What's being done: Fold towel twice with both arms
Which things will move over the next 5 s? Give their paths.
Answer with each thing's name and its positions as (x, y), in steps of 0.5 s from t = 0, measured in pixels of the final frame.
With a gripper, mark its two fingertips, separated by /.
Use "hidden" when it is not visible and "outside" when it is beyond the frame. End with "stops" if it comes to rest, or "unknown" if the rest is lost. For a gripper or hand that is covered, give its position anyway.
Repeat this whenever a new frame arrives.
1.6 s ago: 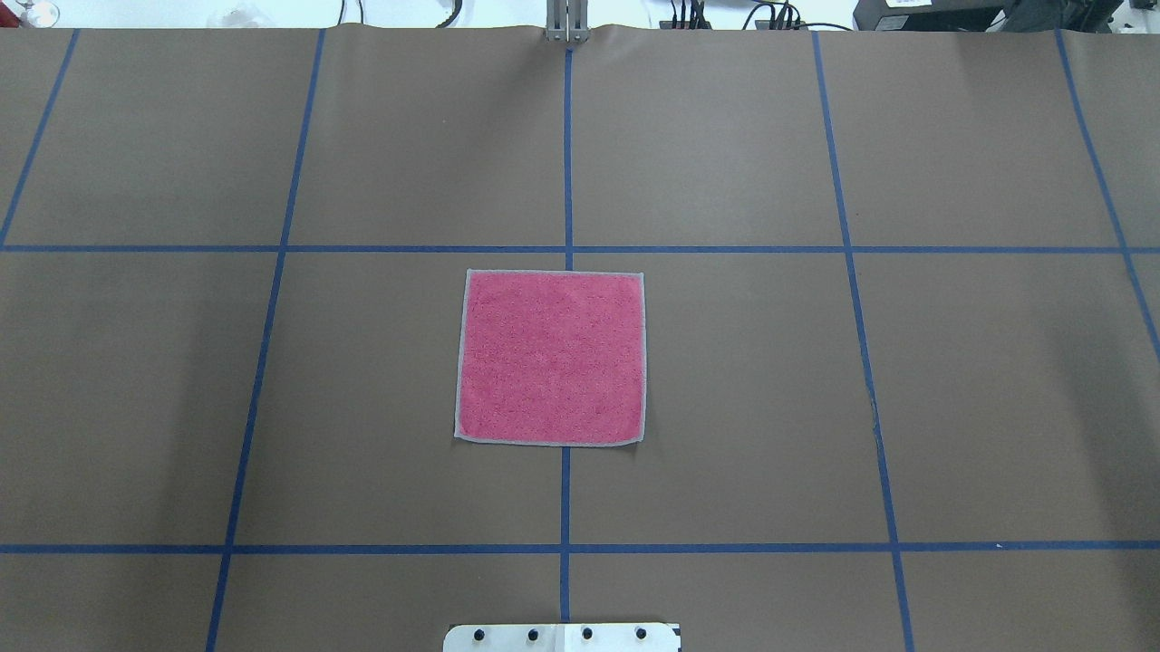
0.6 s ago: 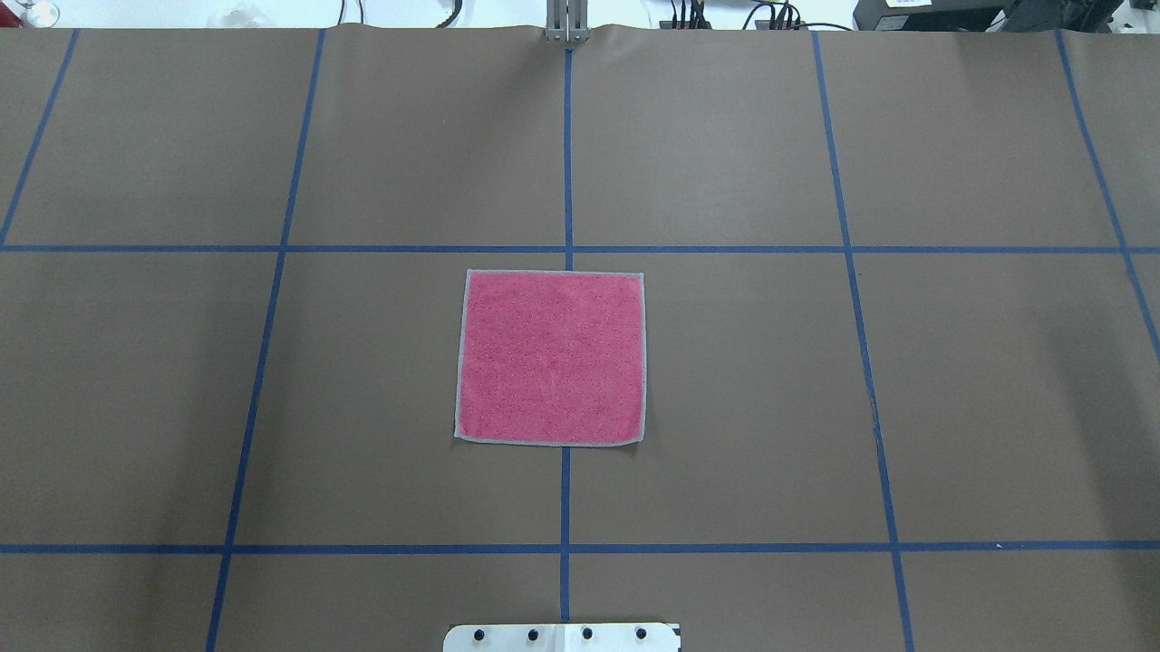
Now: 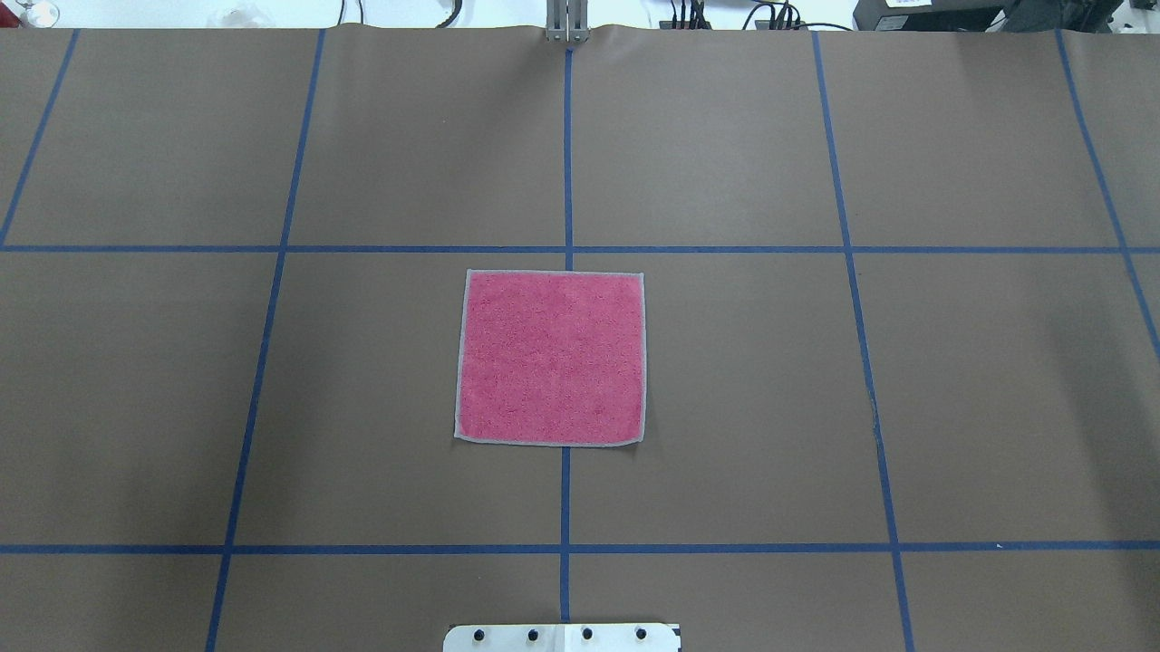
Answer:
robot's left gripper: outside outside outside (126, 208)/(186, 219) (245, 286)/(309, 279) (343, 339)/(406, 319) (406, 391)/(466, 362) (416, 404)/(475, 375) stops
robot's right gripper: outside outside outside (1155, 247)/outside (1006, 263)/(1070, 290) (845, 289)/(896, 334) (734, 310)/(774, 366) (653, 343)/(682, 392) (629, 372)/(650, 410) (625, 409)/(648, 445) (627, 427)/(649, 459)

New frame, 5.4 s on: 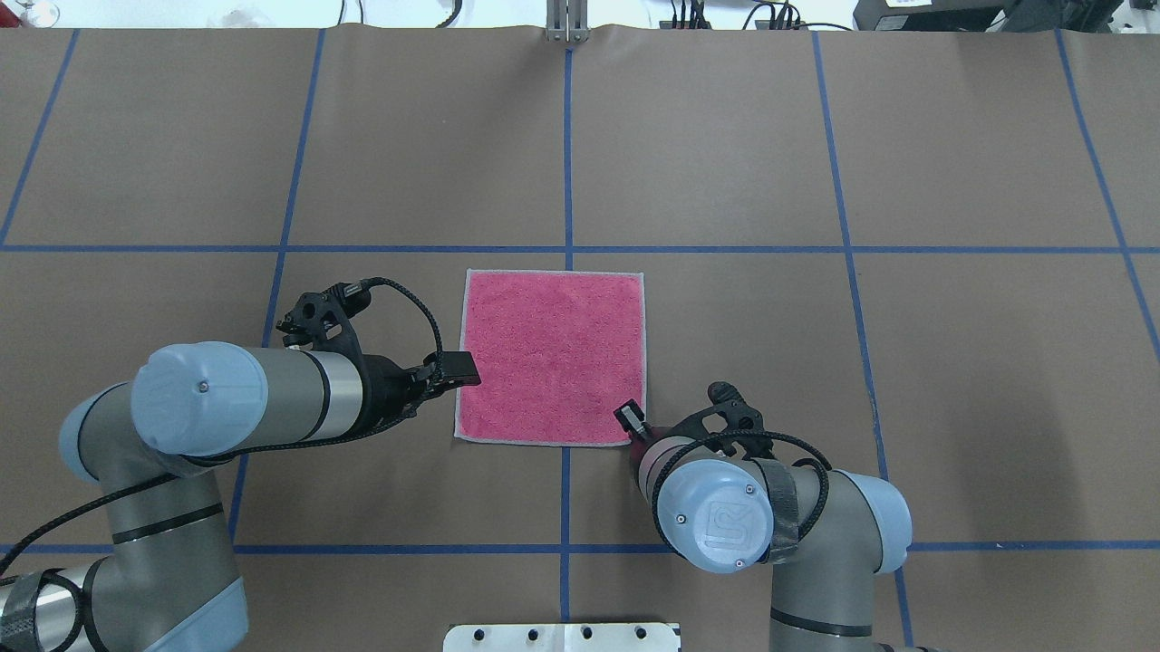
robot's left gripper: (417, 405)/(476, 376) (415, 407)/(474, 378) (419, 413)/(476, 386) (434, 431)/(485, 408) (452, 428)/(489, 412) (455, 427)/(482, 415) (453, 428)/(479, 417) (456, 428)/(474, 420) (461, 435)/(477, 429) stops
robot's right gripper: (635, 430)/(647, 448) (637, 427)/(644, 437) (639, 423)/(639, 423) stops

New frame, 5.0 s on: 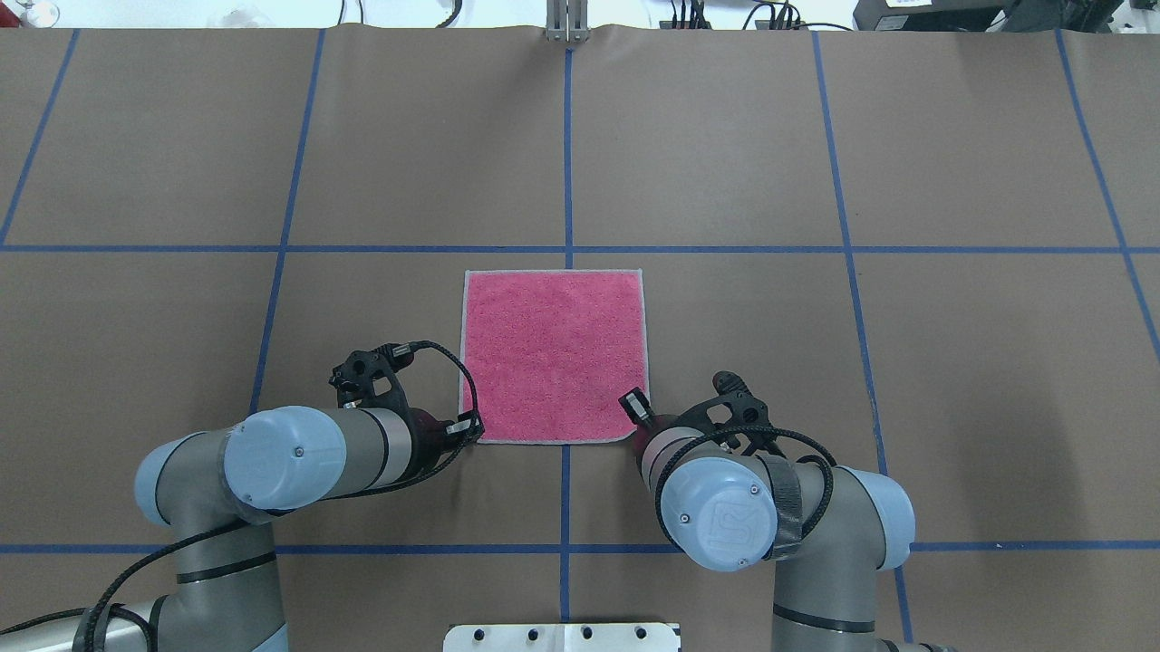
pink and grey towel: (551, 357) (557, 370) (562, 382) (566, 384) (567, 373) (567, 362) (567, 355) stops
robot's left gripper: (466, 438)/(474, 434) (471, 433)/(471, 433) (476, 432)/(476, 432) (477, 436)/(477, 436) (486, 412)/(486, 412) (491, 366)/(492, 366) (484, 341)/(485, 341) (491, 331)/(491, 331) (487, 332)/(487, 332) (486, 326)/(488, 325) (457, 320)/(509, 297)
robot's right gripper: (644, 421)/(644, 421) (643, 419)/(643, 419) (646, 437)/(646, 437) (650, 451)/(650, 451) (660, 401)/(660, 401) (660, 373)/(660, 373) (660, 353)/(660, 353) (655, 343)/(655, 343) (658, 333)/(658, 333) (655, 307)/(665, 321) (643, 271)/(685, 324)

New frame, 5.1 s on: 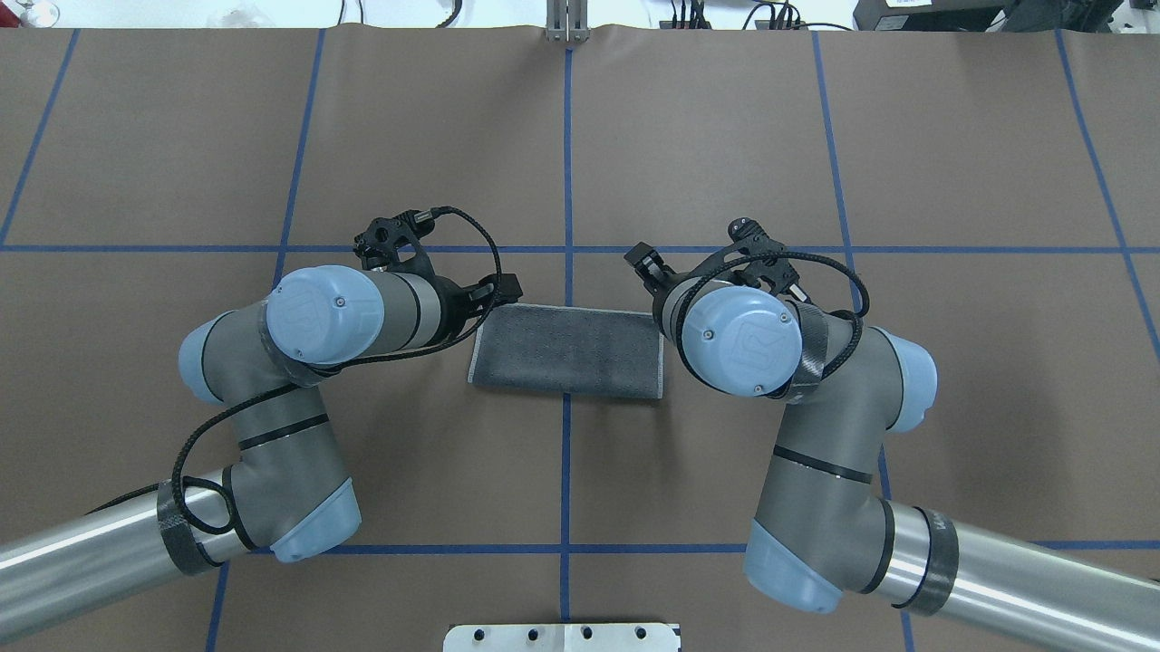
robot's left gripper: (455, 322)/(512, 298) (448, 347)/(507, 325) (450, 364)/(506, 338) (456, 384)/(510, 357) (464, 387)/(512, 360) (470, 385)/(513, 360) (474, 383)/(510, 362) (480, 378)/(505, 364) (482, 375)/(499, 364) stops
robot's right gripper: (646, 266)/(690, 319) (704, 218)/(762, 258) (825, 166)/(898, 180) (943, 148)/(1019, 144) (970, 147)/(1045, 140) stops

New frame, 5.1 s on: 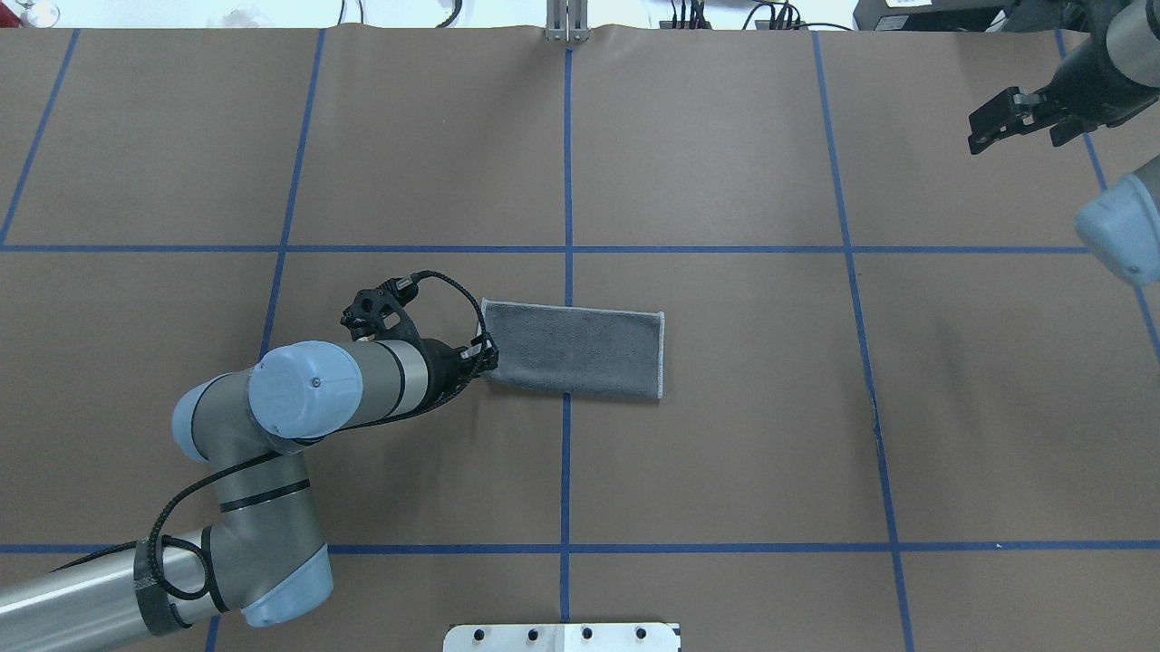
pink and grey towel: (571, 350) (571, 350) (571, 350) (571, 350) (542, 344) (508, 339) (475, 333) (481, 331) (500, 331) (508, 333) (509, 333)
robot's left gripper: (481, 368)/(494, 360) (479, 370)/(492, 362) (481, 370)/(490, 364) (479, 371)/(489, 365) (480, 367)/(480, 367) (431, 338)/(432, 337) (380, 309)/(380, 309) (455, 329)/(455, 328) (527, 326)/(527, 326) (546, 326)/(547, 325) (527, 344)/(568, 324)

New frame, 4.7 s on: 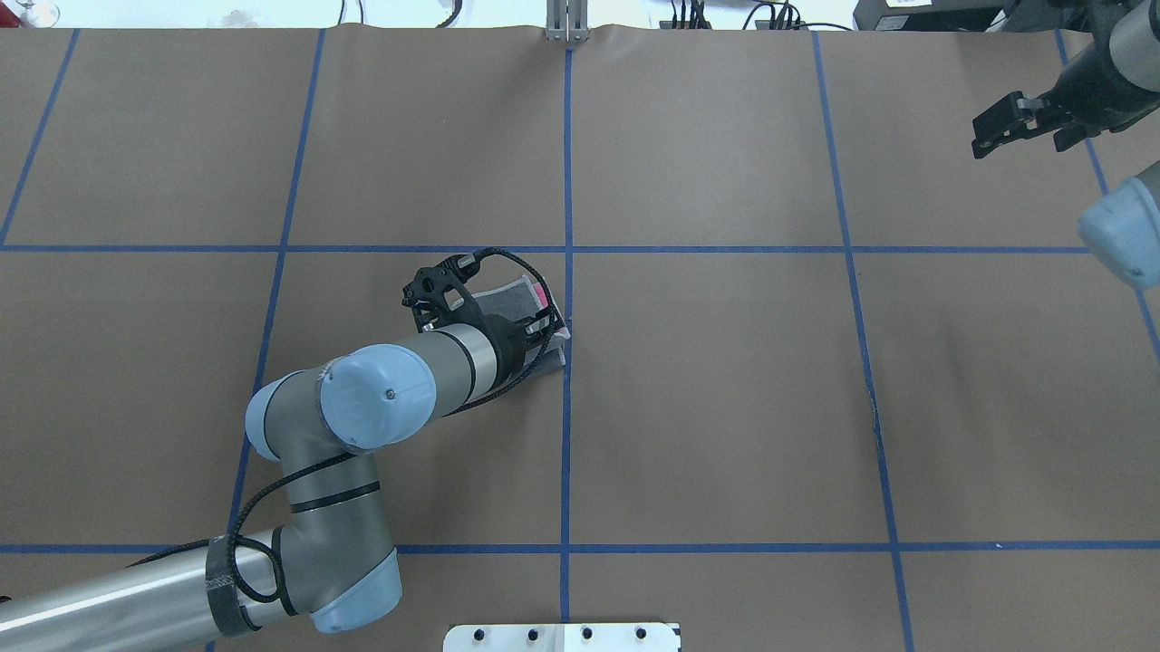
robot's left gripper: (543, 329)/(554, 324) (511, 351)/(570, 329) (393, 324)/(463, 325) (192, 246)/(261, 270) outside/(21, 232) outside outside outside outside outside outside
robot's right gripper: (977, 153)/(1053, 146) (979, 154)/(1055, 147) (1079, 174)/(1157, 161) outside outside outside outside outside stops

